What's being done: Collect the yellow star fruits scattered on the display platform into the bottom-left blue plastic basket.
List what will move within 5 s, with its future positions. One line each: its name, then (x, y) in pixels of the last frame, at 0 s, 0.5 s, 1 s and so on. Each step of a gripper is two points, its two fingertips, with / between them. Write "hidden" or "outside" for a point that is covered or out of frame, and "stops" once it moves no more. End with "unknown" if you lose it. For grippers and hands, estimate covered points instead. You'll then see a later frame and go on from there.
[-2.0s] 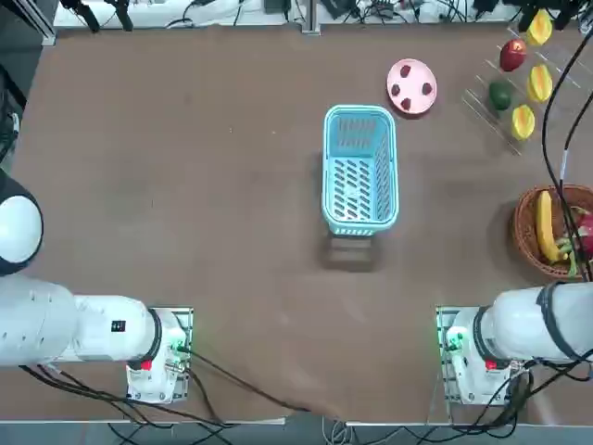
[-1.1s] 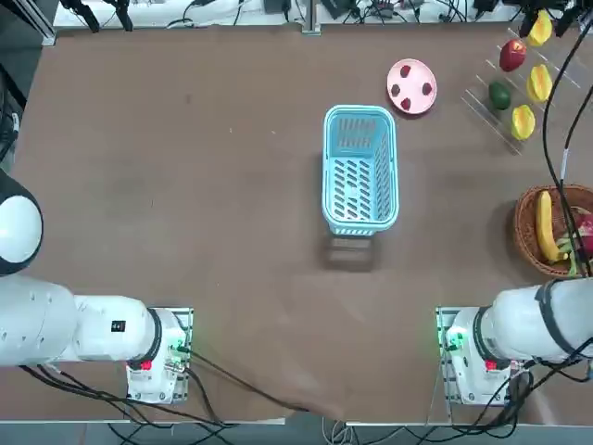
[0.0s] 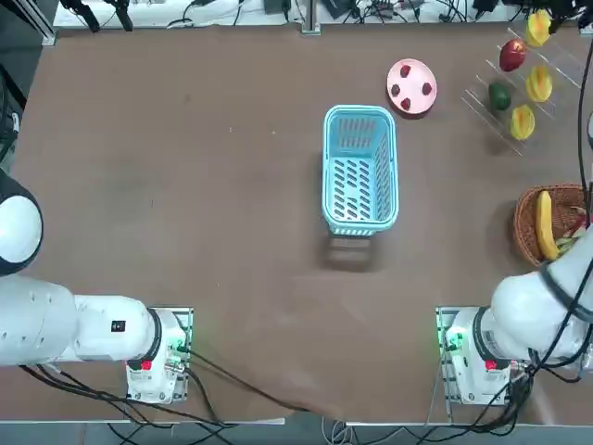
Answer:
yellow star fruit: (539, 28) (539, 28) (539, 28) (539, 28) (539, 28) (538, 28) (536, 27) (536, 27) (531, 21) (525, 15) (496, 39)
right gripper: (550, 32)/(580, 28) (548, 29)/(576, 27) (544, 27)/(571, 27) (539, 27)/(566, 26) (534, 26)/(560, 26) (529, 25)/(553, 25) (532, 23)/(551, 22) (532, 23)/(551, 22) (526, 16)/(545, 16) (521, 8)/(538, 9) (491, 32)/(508, 33)

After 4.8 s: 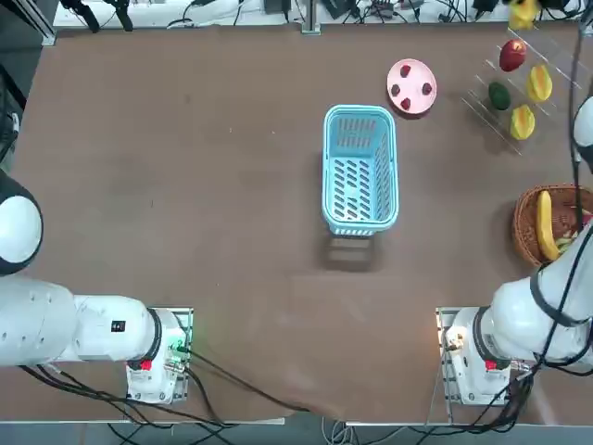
yellow star fruit: (523, 12) (469, 66) (416, 120) (373, 165) (361, 182) (350, 199) (344, 208) stops
right gripper: (518, 5)/(535, 6) (464, 59)/(482, 61) (411, 113)/(430, 116) (378, 145)/(398, 150) (407, 113)/(431, 120) (436, 82)/(464, 90) (497, 58)/(527, 71) (551, 70)/(575, 79) (564, 85)/(587, 87) (550, 89)/(577, 88) (544, 81)/(571, 81)

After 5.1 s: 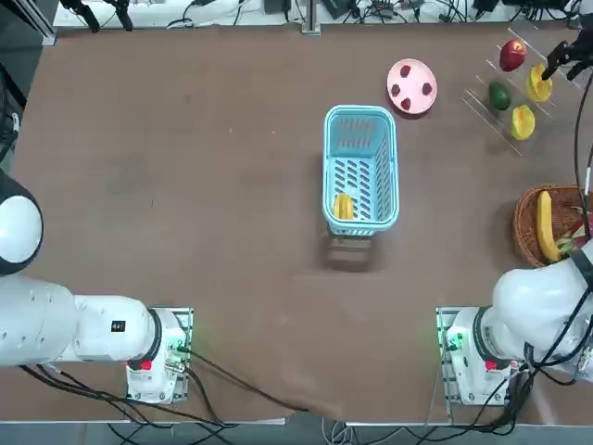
yellow star fruit: (539, 83) (539, 83) (539, 83) (539, 83) (538, 83) (537, 83) (544, 81) (523, 84) (476, 91) (426, 108) (383, 149)
right gripper: (543, 79)/(569, 79) (538, 77)/(563, 77) (533, 75)/(556, 76) (531, 74)/(552, 75) (532, 75)/(549, 75) (535, 74)/(547, 73) (541, 72)/(553, 71) (520, 74)/(532, 73) (473, 80)/(485, 81) (422, 96)/(435, 99) (382, 133)/(393, 139)

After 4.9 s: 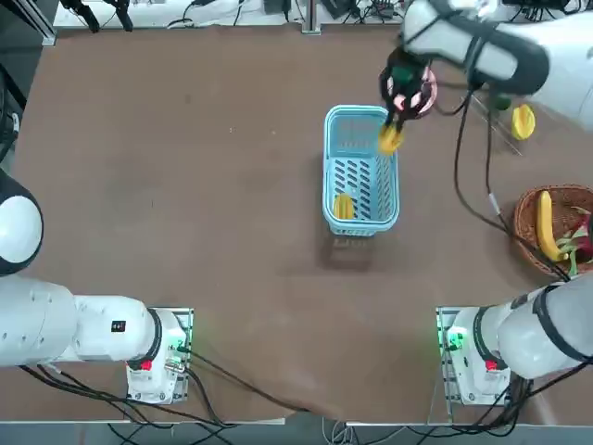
yellow star fruit: (390, 138) (362, 184) (358, 197) stops
right gripper: (387, 126)/(398, 131) (364, 154)/(378, 165) (386, 110)/(410, 129) (463, 82)/(493, 92) (518, 90)/(546, 95) (530, 105)/(557, 109) (531, 114)/(558, 116) (531, 120)/(557, 123) (528, 123)/(553, 127) (523, 121)/(548, 125) (519, 117)/(544, 121)

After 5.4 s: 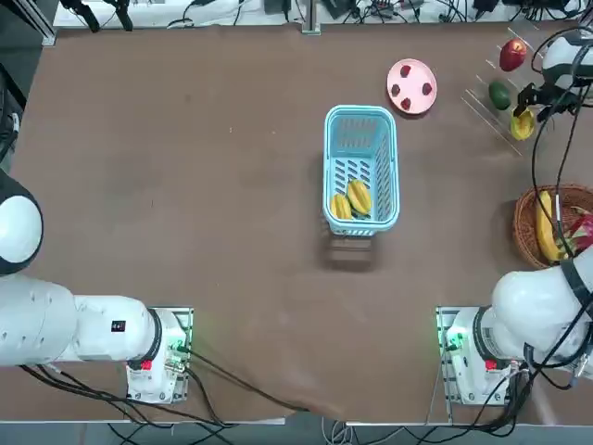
yellow star fruit: (523, 122) (523, 122) (523, 124) (529, 126) (523, 108) (464, 103) (406, 125) (372, 149) (364, 162) stops
right gripper: (516, 116)/(539, 121) (517, 113)/(535, 116) (520, 114)/(532, 115) (527, 116)/(538, 116) (519, 96)/(531, 95) (461, 89)/(473, 89) (405, 108)/(416, 112) (371, 133)/(383, 140) (378, 102)/(402, 115) (425, 49)/(455, 60) (478, 26)/(513, 31)

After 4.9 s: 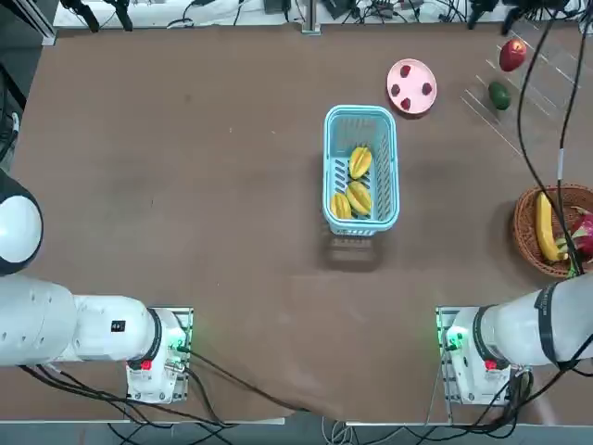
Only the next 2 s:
right gripper: (470, 28)/(504, 34) (501, 21)/(538, 22) (517, 18)/(555, 18) (510, 20)/(547, 19) (509, 20)/(546, 19)

